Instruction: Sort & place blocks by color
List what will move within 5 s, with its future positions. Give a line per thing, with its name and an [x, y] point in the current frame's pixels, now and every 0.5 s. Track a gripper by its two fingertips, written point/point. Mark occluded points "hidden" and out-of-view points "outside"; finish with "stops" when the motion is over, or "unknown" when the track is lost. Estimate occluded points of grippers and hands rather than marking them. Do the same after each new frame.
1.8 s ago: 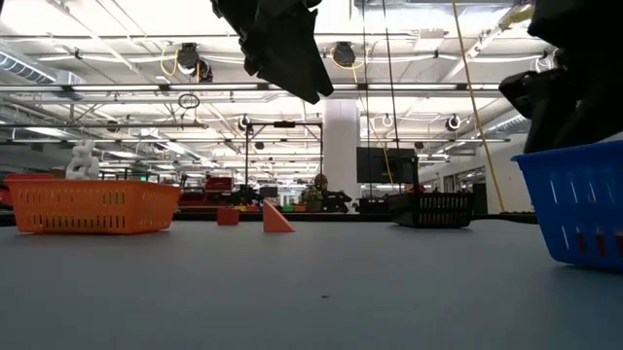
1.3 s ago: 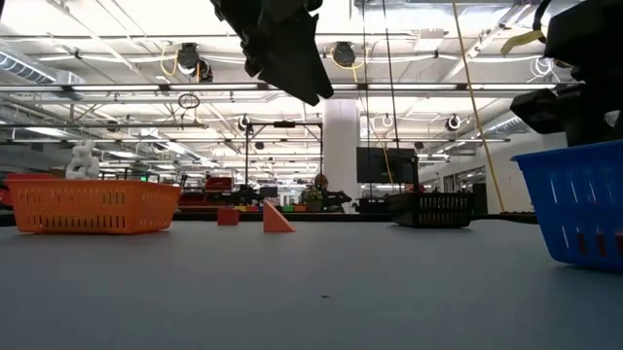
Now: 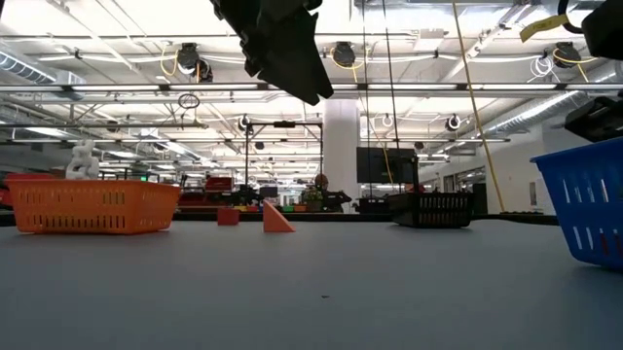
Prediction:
robot's left gripper: [318, 103]/[331, 96] [319, 102]/[331, 95] [318, 103]/[331, 96] [317, 102]/[331, 93] [317, 102]/[331, 94] [311, 106]/[331, 92] [304, 98]/[326, 77] [300, 91]/[323, 69] [302, 118]/[325, 102] [306, 119]/[327, 103] [319, 109]/[340, 91]

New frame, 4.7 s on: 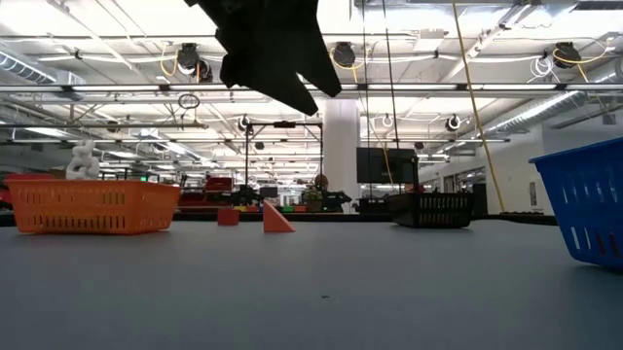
orange cylinder block: hidden hidden [398, 34] [403, 135] [423, 167] [429, 181] hidden hidden hidden hidden hidden
robot's left gripper: [316, 111]/[337, 94] [319, 108]/[339, 93] [304, 110]/[322, 114] [323, 127]/[334, 133] [357, 118]/[368, 115] [370, 106]/[381, 98] [359, 123]/[368, 117] [293, 173]/[297, 172] [273, 187]/[271, 183] [268, 214]/[263, 215] [275, 222]/[269, 225]
robot's right gripper: outside outside [408, 29]/[401, 27] [405, 124]/[407, 122] [427, 157]/[431, 156] [429, 168]/[435, 167] [426, 167]/[436, 168] [424, 166]/[436, 166] stops

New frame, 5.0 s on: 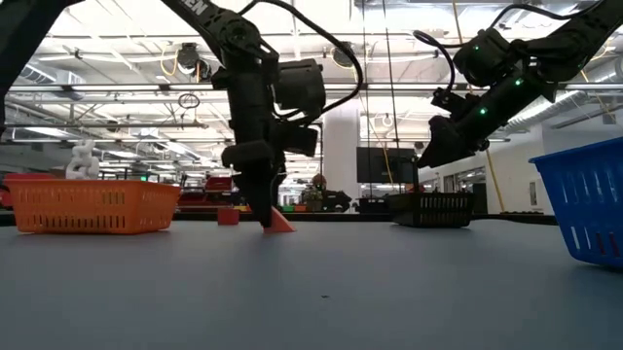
orange triangular block: [275, 220] [305, 211] [357, 158] [379, 128] [386, 114] [385, 115] [391, 142] [418, 151] hidden hidden hidden
robot's left gripper: [275, 222]/[269, 225] [286, 219]/[285, 221] [348, 165]/[352, 164] [380, 125]/[384, 120] [383, 119]/[387, 114] [385, 117]/[390, 111] [367, 126]/[376, 119] [275, 163]/[287, 166] [244, 174]/[255, 178] [218, 181]/[230, 184] [217, 201]/[233, 204]
robot's right gripper: [421, 163]/[433, 163] [421, 162]/[433, 163] [417, 158]/[428, 160] [391, 108]/[391, 119] [391, 101]/[388, 112] [391, 106]/[389, 111] [397, 131]/[397, 132] [423, 144]/[423, 145] [433, 146]/[435, 148] stops

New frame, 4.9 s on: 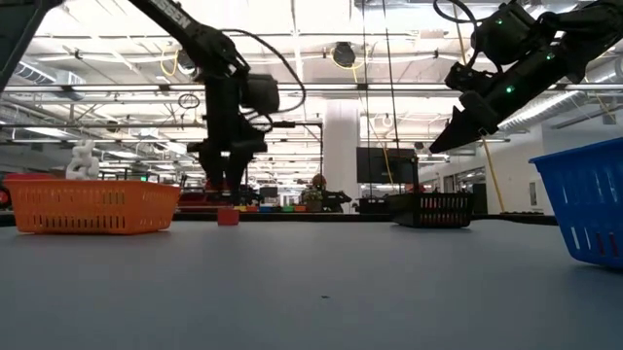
red cube block: [228, 217] [237, 216] [237, 216] [248, 207] [300, 166] [347, 121] [372, 81] [359, 213] [314, 221] [305, 223] [305, 223]
robot's left gripper: [220, 192]/[234, 194] [226, 208]/[246, 211] [232, 213]/[250, 216] [235, 220]/[244, 222] [283, 188]/[289, 184] [348, 133]/[350, 120] [378, 86]/[379, 71] [384, 82]/[386, 69] [330, 152]/[331, 147] [289, 182]/[282, 170] [285, 205]/[287, 194]
robot's right gripper: [433, 147]/[437, 148] [433, 147]/[437, 148] [433, 147]/[437, 148] [433, 147]/[437, 148] [416, 119]/[417, 124] [419, 79]/[411, 83] [387, 79]/[382, 80] [376, 79]/[377, 78] [377, 99]/[379, 99] [379, 101]/[381, 112] [381, 111]/[375, 129]

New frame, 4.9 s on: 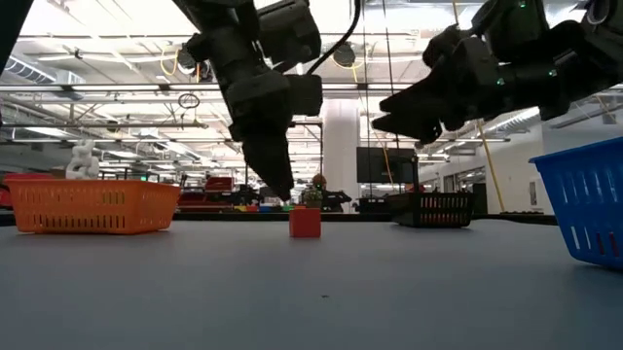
red cube block: [305, 223] [304, 223] [303, 223] [304, 223] [306, 222] [307, 222] [307, 222] [313, 221] [316, 221] [340, 181] hidden
robot's left gripper: [287, 198]/[289, 188] [285, 222]/[289, 220] [283, 228]/[287, 230] [288, 227]/[290, 228] [294, 223]/[294, 224] [279, 232]/[279, 233] [286, 228]/[286, 229] [302, 218]/[302, 219] [289, 226]/[289, 228] [296, 222]/[296, 223] [328, 197]/[330, 196]
robot's right gripper: [385, 106]/[379, 123] [354, 133]/[350, 149] [315, 185]/[313, 196] [309, 201]/[309, 206] [307, 198]/[308, 202] [317, 186]/[318, 187] [316, 199]/[319, 199] [311, 209]/[312, 210] [315, 229]/[315, 227] [325, 195]/[323, 194] [482, 121]/[462, 138]

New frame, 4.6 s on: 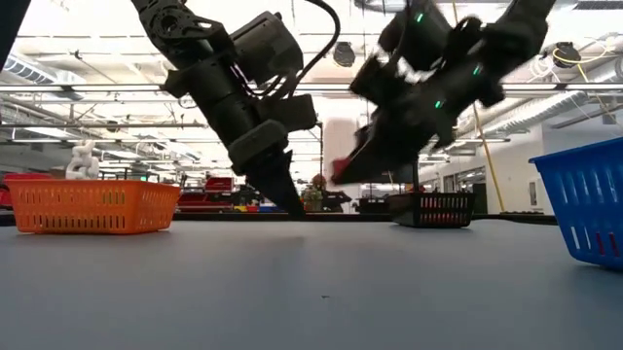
robot's left gripper: [302, 217]/[303, 218] [335, 191]/[337, 189] [385, 96]/[385, 84] [346, 23]/[343, 4] [203, 58]/[190, 34] [21, 111]/[4, 90] outside outside outside outside outside
robot's right gripper: [341, 183]/[337, 184] [530, 106]/[503, 128] outside/[621, 128] outside/[609, 157] outside/[610, 98] [508, 26]/[466, 44] [432, 124]/[417, 125] [476, 163]/[452, 163] [514, 175]/[483, 175] [549, 161]/[514, 167] [601, 159]/[557, 171]

